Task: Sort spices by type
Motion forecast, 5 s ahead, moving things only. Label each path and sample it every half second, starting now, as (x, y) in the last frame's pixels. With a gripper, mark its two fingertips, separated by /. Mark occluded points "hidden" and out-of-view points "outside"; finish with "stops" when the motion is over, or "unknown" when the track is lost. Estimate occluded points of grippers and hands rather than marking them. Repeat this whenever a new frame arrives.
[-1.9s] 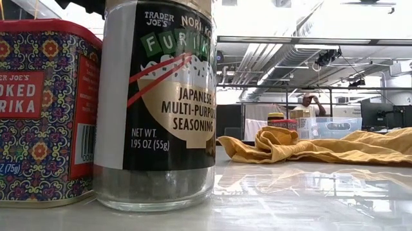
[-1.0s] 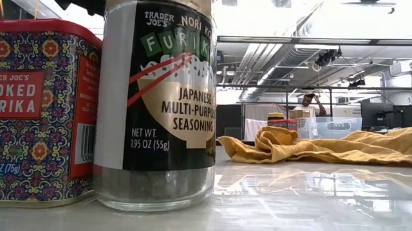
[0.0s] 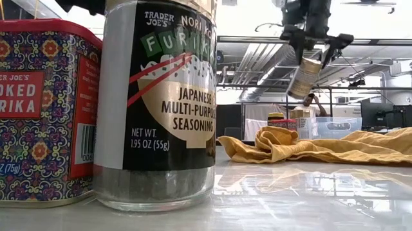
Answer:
glass spice jar with gold lid: (304, 80) (300, 83) (319, 87) (336, 91) (328, 100) (320, 117) (315, 121) (310, 122) (307, 124) stops
robot's left gripper: (160, 24)/outside (164, 28)/(166, 3) (157, 35)/(159, 13) (154, 38)/(156, 17) stops
robot's right gripper: (301, 65)/(322, 69) (301, 72)/(319, 78) (308, 59)/(328, 65) (336, 82)/(359, 85) (318, 80)/(339, 82) (312, 105)/(332, 104) (301, 109)/(320, 109) (298, 109)/(317, 110) (299, 110)/(319, 110) (297, 108)/(319, 110) (297, 90)/(314, 89)

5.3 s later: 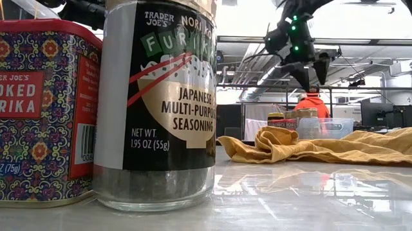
robot's left gripper: (154, 38)/(156, 16) (154, 38)/(156, 16) (154, 39)/(157, 16) (154, 39)/(157, 16) (154, 38)/(157, 16) (161, 20)/outside (158, 21)/outside outside outside (109, 4)/(109, 4) (107, 17)/(107, 17)
robot's right gripper: (309, 92)/(323, 86) (332, 88)/(344, 83) (326, 110)/(327, 110) (318, 119)/(318, 119) (311, 117)/(311, 117) (295, 82)/(295, 82) (257, 53)/(257, 53) outside outside outside outside

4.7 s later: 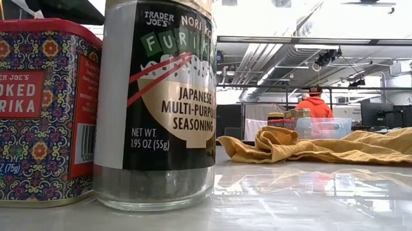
furikake seasoning jar with black label: (156, 93) (156, 93) (156, 93) (156, 93) (184, 90) (237, 84) (294, 75) (319, 85) (319, 104) (315, 123) (314, 127)
robot's left gripper: (110, 9)/(110, 9) (107, 18)/(107, 18) (105, 21)/(105, 21) (104, 21)/(104, 21) (105, 21)/(105, 21) outside (188, 14)/(188, 14) (210, 29)/(210, 29) (195, 24)/(195, 24) (179, 25)/(179, 25) (179, 26)/(179, 26)
robot's right gripper: outside outside outside/(169, 25) (188, 9)/(165, 65) (167, 22)/(160, 60) (247, 19)/(239, 37) (287, 52)/(294, 56) (315, 80)/(331, 80) (308, 97)/(325, 96) (304, 115)/(322, 114) (302, 116)/(327, 116)

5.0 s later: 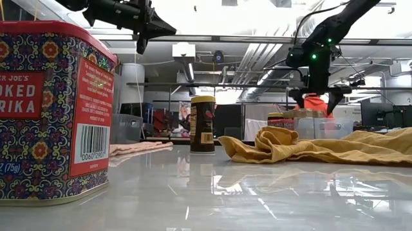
dark spice bottle with yellow lid: (203, 125) (203, 125) (203, 125) (203, 125) (203, 125) (203, 125) (203, 125) (185, 103) (155, 85) (139, 105) (124, 124)
robot's left gripper: (179, 26)/(179, 26) (178, 28)/(178, 28) (192, 26)/(192, 14) (216, 59)/(210, 48) (217, 84)/(207, 82) (216, 97)/(204, 96) (215, 108)/(203, 108) (203, 84)/(198, 82) (135, 79)/(140, 78) (125, 102)/(131, 102) (125, 106)/(133, 106)
robot's right gripper: (302, 116)/(327, 116) (297, 93)/(321, 97) (275, 70)/(296, 81) (271, 67)/(290, 81) stops

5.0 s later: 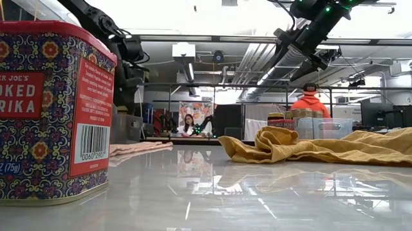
yellow-lidded sprinkle seasoning blend bottle: (276, 130) (276, 130) (276, 130) (276, 130) (276, 130) (276, 130) (271, 130) (246, 129) (227, 126) (196, 127) (176, 127)
robot's left gripper: (125, 106)/(133, 106) (133, 96)/(141, 95) (155, 76)/(163, 70) (183, 39)/(184, 37) outside outside stops
robot's right gripper: (271, 68)/(290, 81) (271, 68)/(291, 81) (269, 81)/(286, 91) (277, 102)/(277, 102) (275, 112)/(275, 112) (276, 112)/(276, 112) (274, 116)/(274, 116) (248, 114)/(248, 114) (233, 109)/(233, 109) (204, 109)/(204, 109) (180, 99)/(180, 99)

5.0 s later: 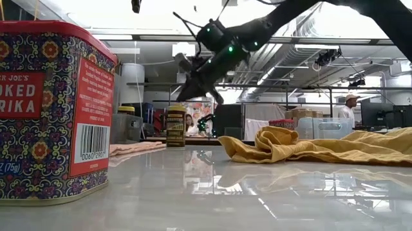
yellow-lidded sprinkle seasoning blend bottle: (176, 127) (176, 127) (176, 127) (176, 127) (176, 127) (175, 127) (168, 112) (145, 70) (115, 103) (116, 119) (117, 121)
robot's left gripper: outside outside (183, 60)/(186, 50) (184, 96)/(184, 91) (182, 109)/(180, 106) (182, 114)/(179, 113) (183, 98)/(181, 97) (140, 54)/(142, 52) (119, 84)/(123, 85) (120, 101)/(123, 102) (127, 102)/(130, 103)
robot's right gripper: (180, 99)/(180, 99) (208, 83)/(208, 83) (266, 73)/(266, 73) (286, 87)/(286, 87) stops

